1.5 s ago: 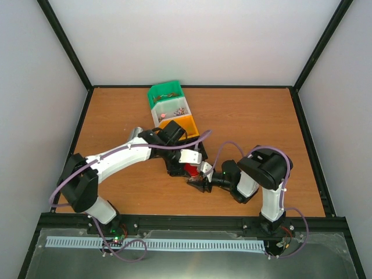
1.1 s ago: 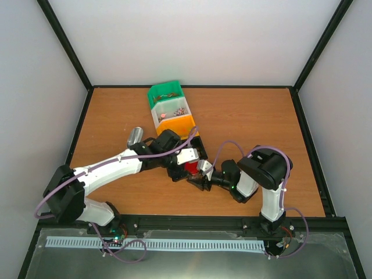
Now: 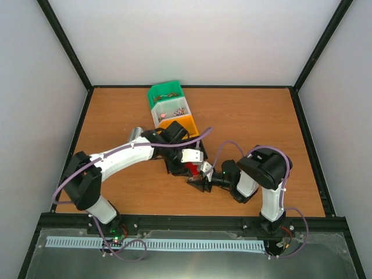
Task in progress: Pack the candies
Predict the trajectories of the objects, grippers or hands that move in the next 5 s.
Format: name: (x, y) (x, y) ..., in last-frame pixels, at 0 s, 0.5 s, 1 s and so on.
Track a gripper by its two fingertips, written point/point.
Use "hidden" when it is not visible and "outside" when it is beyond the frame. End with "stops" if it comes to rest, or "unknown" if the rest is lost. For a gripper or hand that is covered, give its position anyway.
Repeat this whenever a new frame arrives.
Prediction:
robot's left gripper: (193, 163)/(192, 177) (189, 160)/(190, 178) (195, 157)/(199, 173) (192, 160)/(195, 176) (193, 164)/(190, 178) (188, 163)/(187, 183) (192, 160)/(194, 176) (194, 161)/(191, 175) (187, 160)/(187, 179) (191, 159)/(194, 176) (190, 162)/(193, 175)

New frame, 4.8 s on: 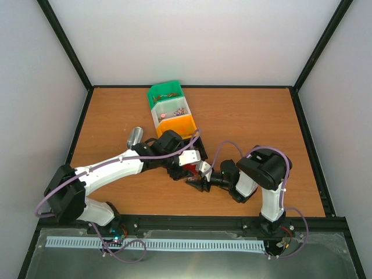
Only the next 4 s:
red jar lid: (189, 169) (189, 170) (189, 171) (189, 172) (188, 173) (186, 176) stops
clear candy jar: (190, 176) (190, 177) (190, 179) (189, 180) (188, 182) stops
robot's left gripper: (190, 161)/(193, 176) (192, 163)/(190, 177) (192, 165)/(189, 178) (191, 166)/(188, 180) (189, 166)/(186, 180) (186, 169)/(181, 186) (184, 156)/(180, 179) (172, 107)/(181, 126) (133, 87)/(148, 92)
robot's right gripper: (185, 182)/(189, 169) (185, 182)/(189, 169) (185, 184)/(189, 169) (184, 186)/(189, 165) (187, 185)/(193, 163) (195, 188)/(202, 165) (197, 171)/(207, 148) (198, 132)/(211, 112) (227, 104)/(243, 96)

